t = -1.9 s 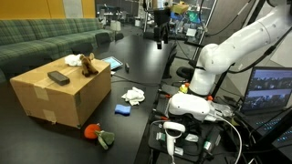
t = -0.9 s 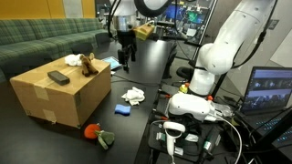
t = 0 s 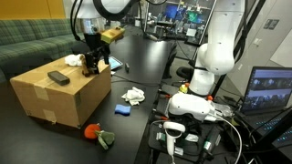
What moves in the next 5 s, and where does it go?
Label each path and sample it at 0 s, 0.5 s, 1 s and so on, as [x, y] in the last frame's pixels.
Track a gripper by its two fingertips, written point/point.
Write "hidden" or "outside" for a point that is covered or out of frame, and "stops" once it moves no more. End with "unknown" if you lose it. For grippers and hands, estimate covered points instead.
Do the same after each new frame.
brown plush animal: [89, 65] [89, 65] [89, 65] [89, 65] [90, 65] [90, 64] [92, 63] [107, 62] [124, 62] [138, 68] [136, 82]
gripper: [107, 64]/[98, 73] [98, 63]/[89, 71] [95, 70]/[85, 77] [93, 66]/[83, 73] [97, 66]/[88, 73] [96, 68]/[91, 72] [96, 72]/[95, 73] [106, 70]/[105, 71] [132, 68]/[131, 69] [144, 75]/[144, 76] [142, 88]/[141, 89]

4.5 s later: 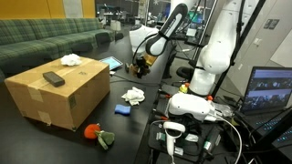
brown plush animal: [138, 69] [136, 83] [129, 90] [126, 95] [122, 97] stops
gripper: [144, 76]/[144, 77] [141, 89]/[140, 90] [133, 97]/[132, 98] [131, 95]/[127, 98] [132, 87]/[125, 93] [137, 87]/[132, 94] [140, 87]/[136, 94] [140, 91]/[137, 97] [139, 93]/[135, 99] [138, 95]/[135, 101] [137, 97]/[136, 99]

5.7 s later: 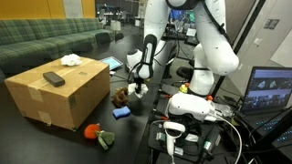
crumpled white cloth: [138, 90] [122, 82] [106, 74] [97, 67] [93, 66] [90, 68] stops
gripper: [142, 90]/[141, 91] [129, 82]/[128, 83] [111, 77]/[109, 78] [104, 69]/[102, 70] [98, 68]/[96, 69] [93, 71]/[91, 72] [93, 67]/[87, 70] [90, 58]/[78, 65] [82, 57]/[69, 64] [77, 57]/[65, 64] [74, 54]/[62, 61]

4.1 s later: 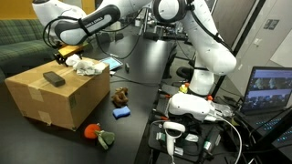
white plush chicken: [71, 60] [71, 60] [72, 60] [72, 60] [72, 60] [67, 58] [54, 51] [63, 49] [82, 51] [104, 56] [128, 74]
gripper: [80, 58]/[68, 65] [76, 56]/[63, 63] [74, 55]/[63, 61] [78, 58]/[68, 64] [74, 59]/[69, 62] [66, 59]/[65, 60] [51, 51]/[50, 52] [62, 50]/[61, 51] [82, 51]/[80, 52] [106, 57]/[105, 58] [131, 75]/[130, 76]

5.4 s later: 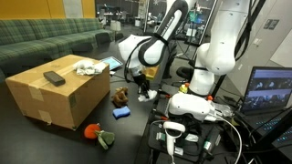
white plush chicken: [148, 96] [144, 114] [141, 118] [137, 119] [135, 120] [136, 123] stops
gripper: [149, 97]/[148, 98] [147, 116]/[146, 117] [142, 120]/[141, 121] [139, 121]/[138, 122] [138, 120]/[135, 124] [134, 117]/[128, 126] [127, 113]/[122, 123] [124, 109]/[121, 120] [122, 107]/[122, 117] [122, 110]/[123, 119] [120, 109]/[120, 118]

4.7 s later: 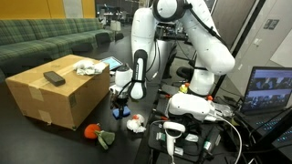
blue sponge: [121, 112] [121, 112] [121, 112] [121, 112] [121, 112] [121, 111] [122, 109] [126, 106] [124, 100] [114, 87] [100, 74]
gripper: [121, 109]/[121, 118] [119, 110]/[120, 118] [117, 108]/[120, 116] [118, 109]/[122, 116] [118, 110]/[122, 117] [118, 112]/[122, 117] [121, 114]/[122, 116] [126, 112]/[126, 113] [123, 106]/[124, 107] [111, 93]/[111, 94] [98, 79]/[97, 80]

